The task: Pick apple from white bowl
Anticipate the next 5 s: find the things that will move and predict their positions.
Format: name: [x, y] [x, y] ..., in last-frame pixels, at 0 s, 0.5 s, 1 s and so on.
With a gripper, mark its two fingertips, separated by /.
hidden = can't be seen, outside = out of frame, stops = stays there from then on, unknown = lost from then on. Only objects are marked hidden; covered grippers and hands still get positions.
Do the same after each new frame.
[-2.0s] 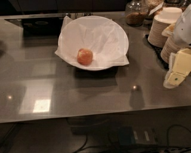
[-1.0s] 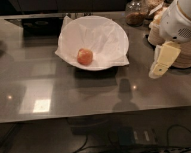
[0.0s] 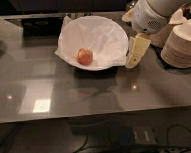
robot gripper: [129, 66]/[123, 19] [120, 62]/[116, 18] [110, 58]/[106, 16] [103, 56]/[100, 21] [98, 57]/[95, 25] [94, 58]/[89, 29] [90, 59]/[84, 32] [92, 62]/[85, 35] [92, 65]/[85, 39] [93, 67]/[86, 42] [92, 68]/[86, 43]

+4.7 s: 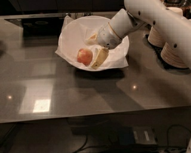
robot gripper: [92, 68]/[86, 43] [92, 68]/[86, 44] [92, 69]/[86, 43] [92, 69]/[86, 41] [92, 69]/[87, 39] [96, 65]/[89, 32] [97, 61]/[90, 27] [98, 59]/[91, 24] [97, 57]/[91, 27] [95, 54]/[90, 32] [92, 51]/[89, 37]

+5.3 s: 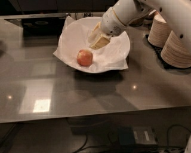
robot gripper: [91, 48]/[90, 41] [94, 55]/[90, 32] [98, 59]/[92, 24] [97, 59]/[91, 27] [95, 58]/[90, 29] [93, 58]/[89, 32] [92, 59]/[89, 36] [91, 61]/[89, 40] [90, 63]/[87, 44] [87, 65]/[85, 47] [86, 65]/[84, 50]

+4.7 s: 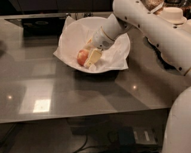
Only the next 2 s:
red apple: [85, 58] [85, 57] [87, 53] [91, 47] [94, 41]
robot gripper: [86, 66]/[84, 49] [86, 65]/[84, 50] [88, 61]/[87, 46] [92, 55]/[90, 40] [96, 50]/[93, 34]

